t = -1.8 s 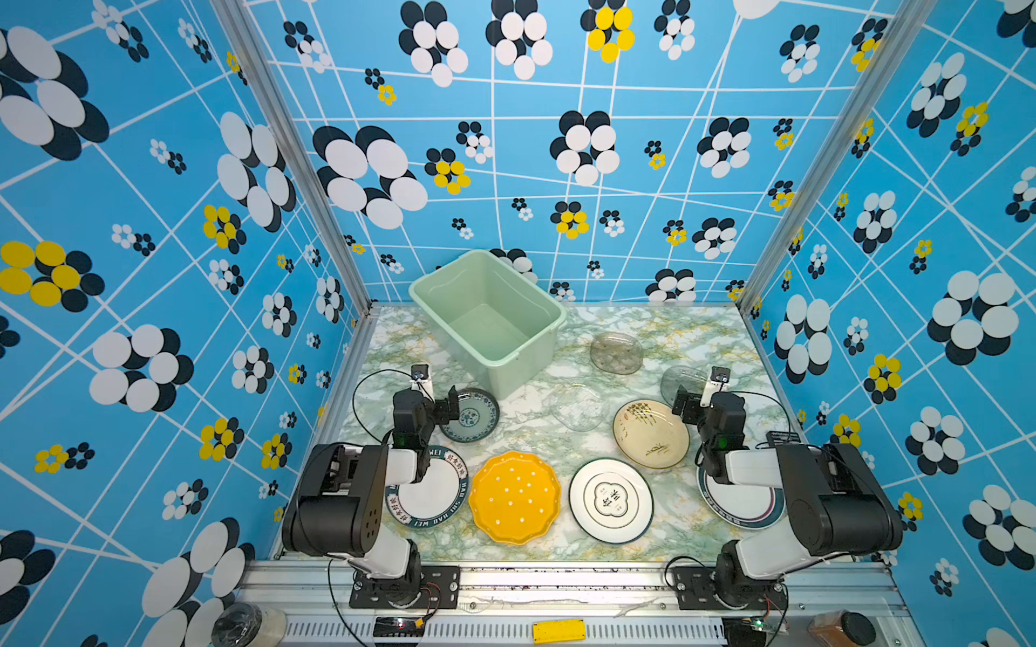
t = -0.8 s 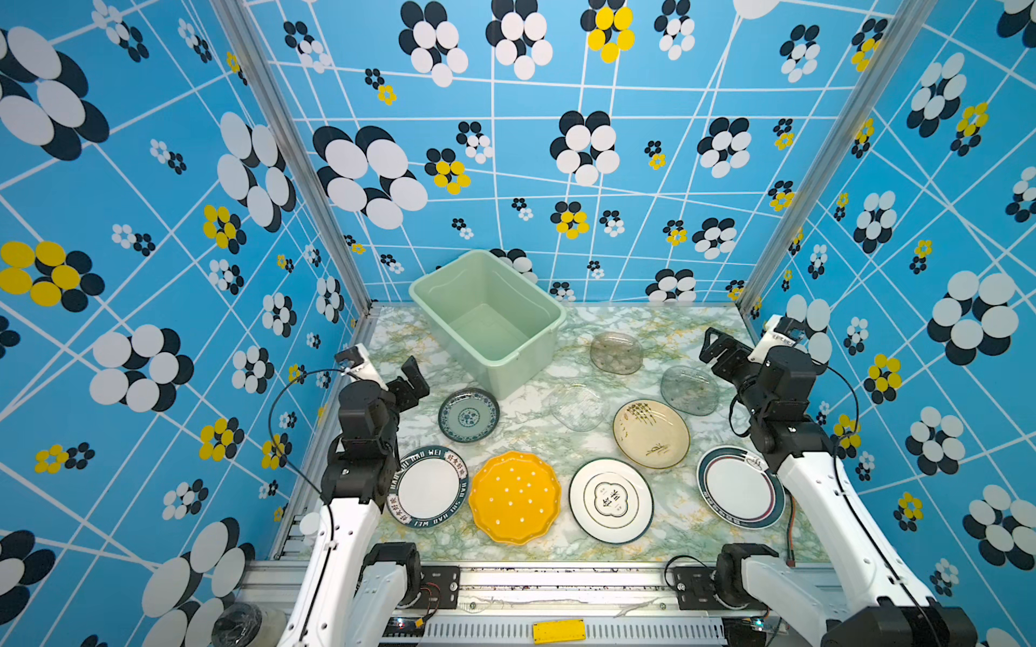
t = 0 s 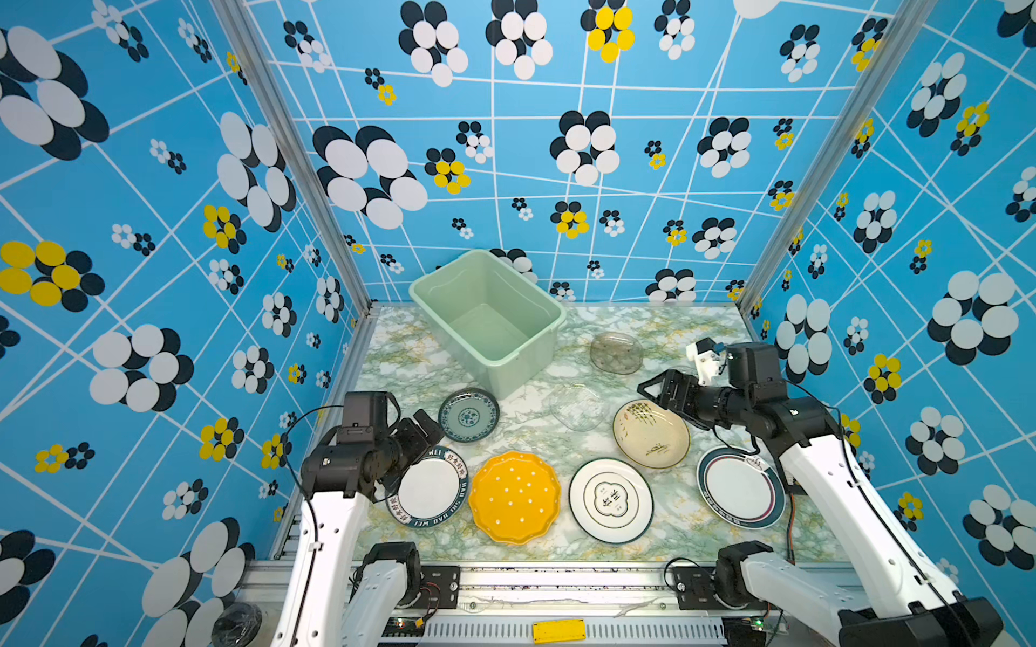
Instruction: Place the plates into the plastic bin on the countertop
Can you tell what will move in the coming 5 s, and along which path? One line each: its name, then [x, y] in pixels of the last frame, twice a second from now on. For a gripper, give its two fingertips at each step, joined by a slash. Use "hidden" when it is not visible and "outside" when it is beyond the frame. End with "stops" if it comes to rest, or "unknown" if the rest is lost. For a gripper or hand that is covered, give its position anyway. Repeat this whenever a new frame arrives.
yellow dotted plate: [515, 497] [515, 497] [515, 497] [515, 497] [516, 496] [518, 495] [512, 488] [512, 482] [514, 478] [516, 476] [521, 472]
robot's left gripper: [410, 458]/[441, 426] [455, 498]/[494, 474] [466, 522]/[501, 492] [477, 514]/[511, 486] [480, 515]/[512, 487] [483, 513]/[512, 484] [484, 513]/[512, 483] [488, 511]/[516, 480] [491, 507]/[518, 477] [491, 504]/[519, 474] [493, 496]/[520, 466]
robot's right gripper: [638, 389]/[666, 405] [571, 423]/[602, 433] [532, 435]/[565, 444] [526, 449]/[559, 457] [522, 462]/[555, 470] [521, 468]/[549, 474] [521, 458]/[545, 464] [520, 459]/[538, 465] [525, 464]/[537, 468] [530, 466]/[536, 469] [537, 463]/[544, 465]

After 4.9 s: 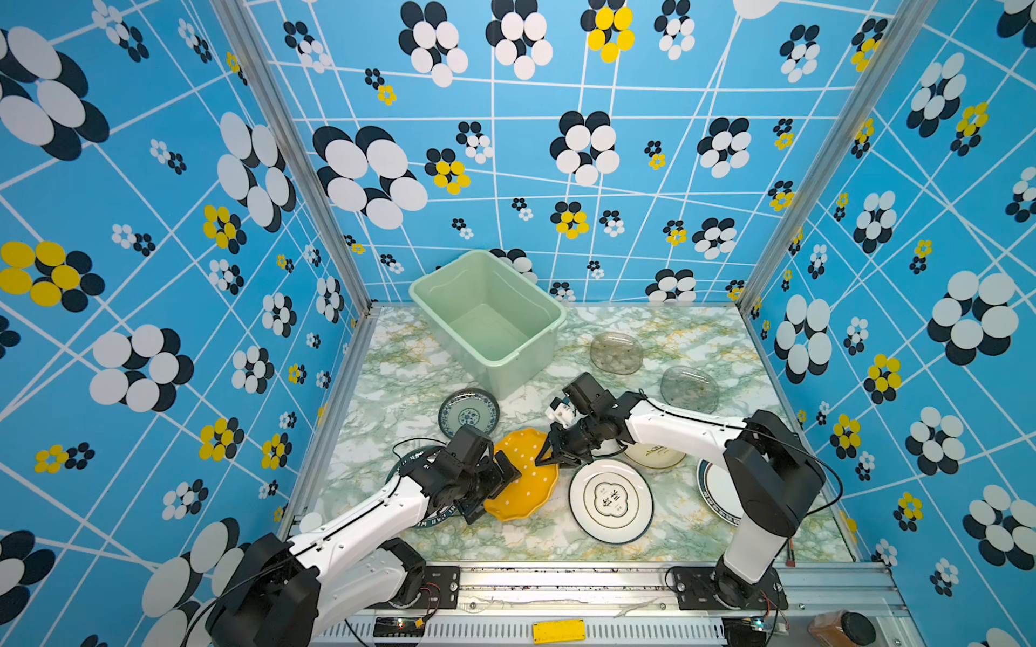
yellow dotted plate: [518, 474] [542, 457] [560, 394] [575, 332] [553, 295] [543, 290] [540, 288] [544, 288] [546, 291] [545, 289] [536, 294]
small blue patterned plate: [469, 414] [469, 414] [469, 414] [469, 414] [469, 414] [469, 414] [469, 414] [469, 415] [466, 417] [458, 422] [449, 425]
robot's left gripper: [492, 499]/[520, 470] [489, 466]/[516, 439] [471, 410]/[504, 393] [440, 385]/[475, 365] [429, 364]/[457, 335] [438, 350]/[466, 323] [454, 343]/[472, 328] [457, 348]/[468, 339] [463, 350]/[469, 345] [460, 359]/[466, 355] [456, 368]/[463, 364]
robot's right gripper: [535, 464]/[542, 466] [562, 451]/[569, 453] [591, 405]/[599, 410] [596, 336]/[602, 343] [572, 298]/[578, 305] [560, 285]/[565, 292] stops

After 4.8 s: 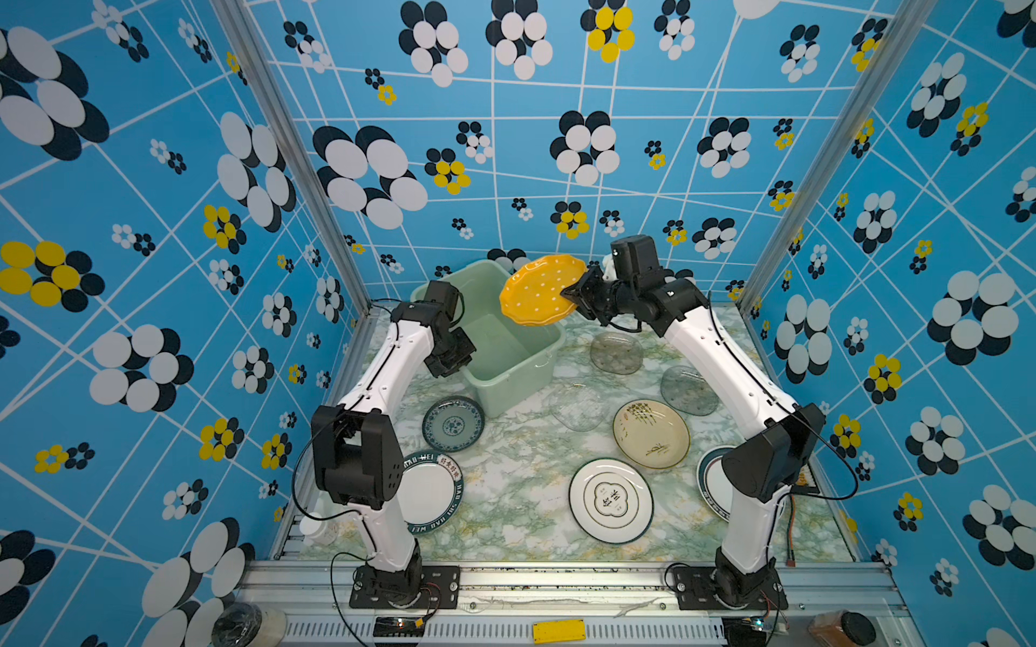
yellow dotted plate: [544, 290] [528, 299] [511, 313] [505, 319] [493, 325] [486, 335] [481, 344] [476, 348] [476, 344] [470, 351] [463, 357]
green plastic bin: [489, 335] [487, 345] [486, 352] [485, 356] [484, 367] [484, 374] stops
small blue patterned plate: [453, 424] [444, 427] [438, 427] [432, 427] [423, 427] stops
robot's left gripper: [458, 365]/[464, 360] [453, 376]/[460, 372] [461, 393]/[467, 389] [464, 407]/[469, 403] [465, 418]/[469, 414] [462, 432]/[471, 424] [445, 425]/[472, 403] [421, 406]/[453, 381] [416, 406]/[449, 382] [411, 408]/[444, 386] [411, 414]/[445, 392]
robot's right gripper: [562, 291]/[567, 298] [547, 300]/[552, 307] [528, 314]/[534, 321] [521, 320]/[526, 327] [507, 328]/[512, 335] [501, 338]/[506, 345] [498, 344]/[503, 352] [489, 351]/[493, 360] [484, 352]/[486, 361] [472, 359]/[474, 367] [469, 365]/[470, 374]

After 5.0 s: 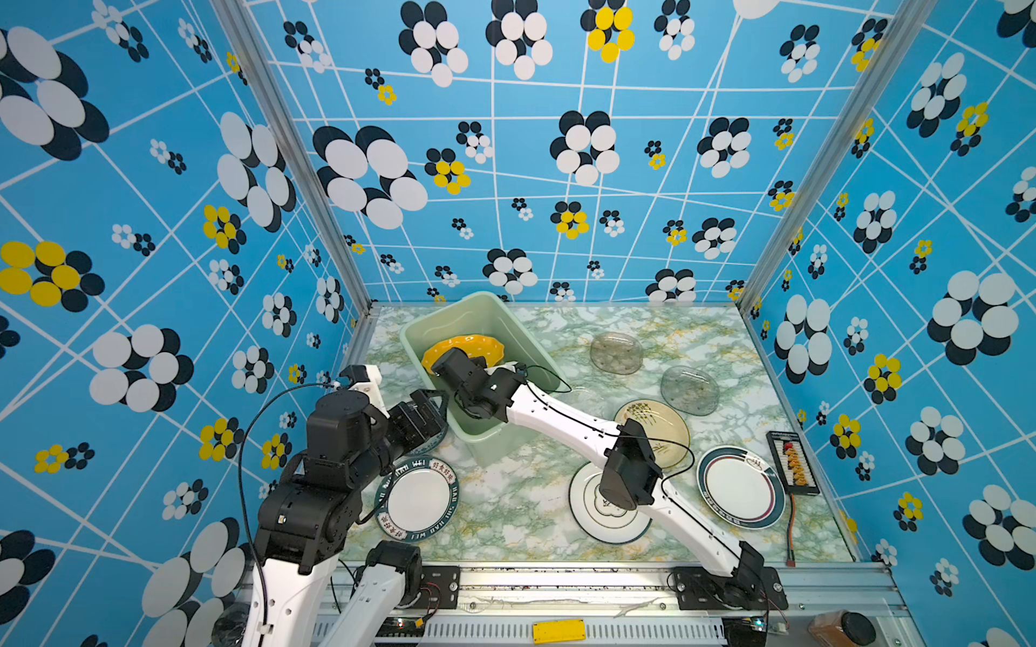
yellow dotted plate: [463, 357] [467, 368] [469, 377] stops
robot's left gripper: [411, 414]/[445, 392] [411, 416]/[445, 394] [409, 416]/[444, 394] [406, 423]/[443, 400] [403, 426]/[440, 403] [401, 426]/[440, 403] [396, 419]/[436, 395] [393, 405]/[435, 386] [450, 402]/[483, 391] [527, 457]/[569, 465] [551, 494]/[593, 482]
robot's right gripper: [469, 365]/[470, 374] [472, 375]/[473, 382] [474, 380]/[476, 389] [471, 380]/[476, 402] [472, 381]/[479, 408] [474, 376]/[481, 405] [470, 360]/[476, 389] [465, 334]/[481, 362] [538, 353]/[567, 367] [619, 436]/[646, 448] [633, 483]/[661, 498]

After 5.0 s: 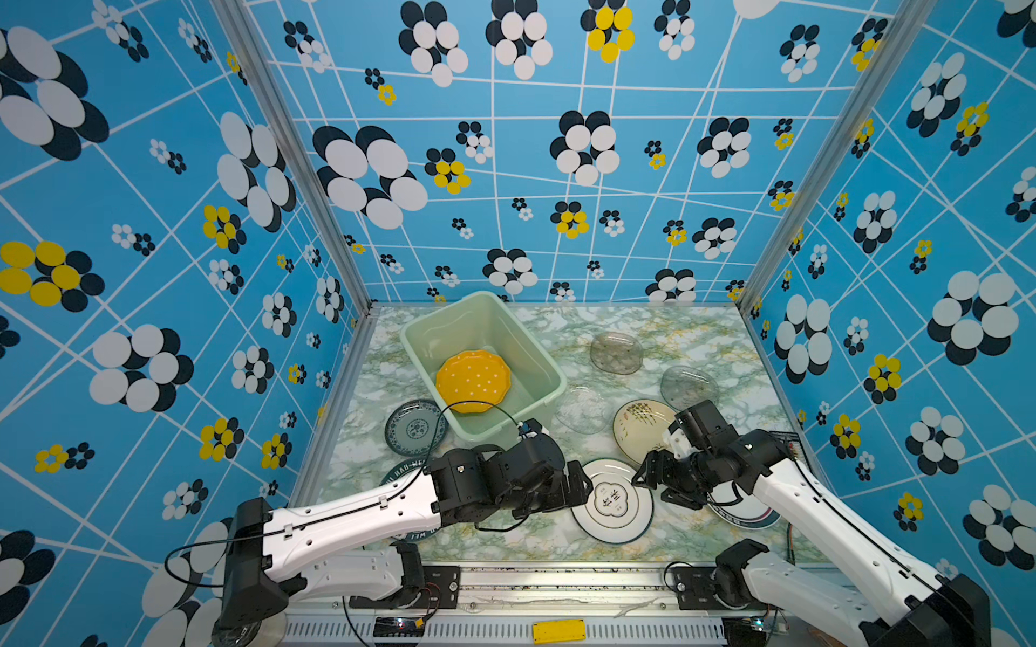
white plate with thin dark rim: [610, 500] [610, 500] [610, 500] [610, 499] [608, 493] [609, 483] [617, 473] [634, 447] [640, 396] [620, 348] [560, 324]
robot's left gripper: [551, 494]/[593, 482] [554, 508]/[591, 486] [570, 522]/[602, 496] [584, 519]/[614, 495] [585, 519]/[615, 496] [585, 519]/[615, 496] [586, 508]/[624, 489] [588, 474]/[630, 459] [516, 375]/[560, 369] [455, 338]/[503, 343] [427, 352]/[474, 345]
robot's right gripper: [633, 483]/[661, 498] [634, 489]/[661, 505] [633, 491]/[661, 507] [625, 491]/[651, 505] [626, 488]/[643, 497] [628, 486]/[631, 488] [637, 480]/[638, 481] [661, 460]/[663, 461] [679, 411]/[680, 412] [657, 358]/[658, 360] [583, 341]/[584, 342]

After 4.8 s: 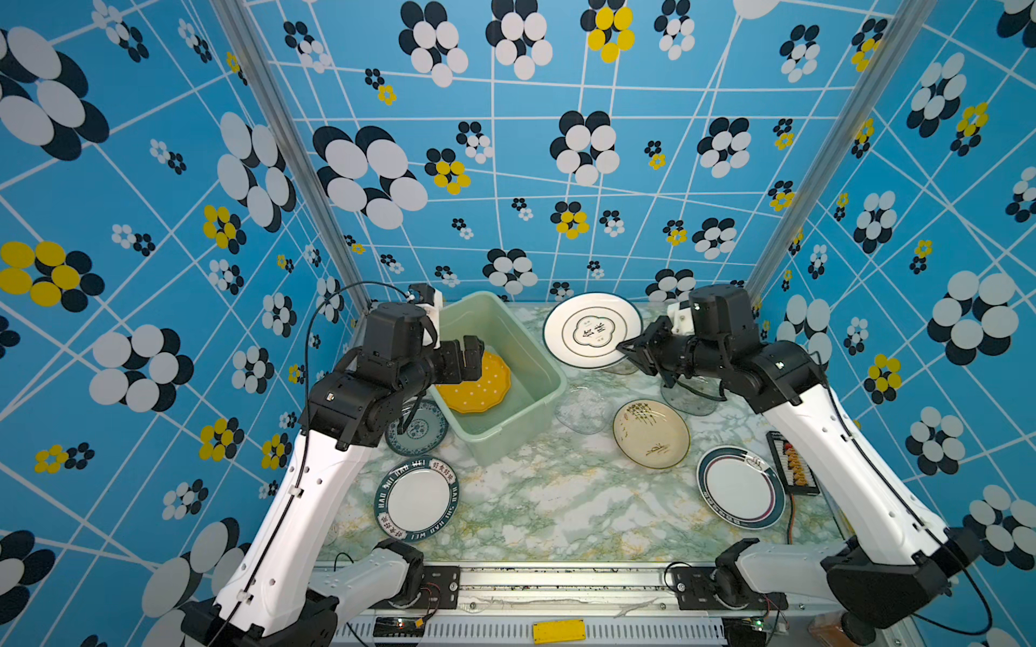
white plate with thin dark rim: [592, 330] [512, 315] [463, 338] [469, 354] [471, 367] [470, 370] [469, 374] [470, 378] stops
robot's left gripper: [434, 344]/[482, 343] [420, 361]/[466, 348] [408, 370]/[455, 354] [406, 375]/[453, 359] [406, 378]/[453, 362] [406, 381]/[453, 366] [407, 384]/[454, 369] [404, 387]/[452, 372] [403, 388]/[450, 373] [401, 389]/[449, 374] [391, 384]/[440, 367]
robot's right gripper: [617, 346]/[618, 348] [534, 327]/[535, 329] [479, 349]/[481, 351] [483, 364]/[484, 366] [481, 377]/[482, 378] [482, 383]/[483, 385] [478, 385]/[480, 391] [468, 381]/[475, 397] [465, 380]/[474, 405] [462, 372]/[474, 406] [463, 371]/[478, 406]

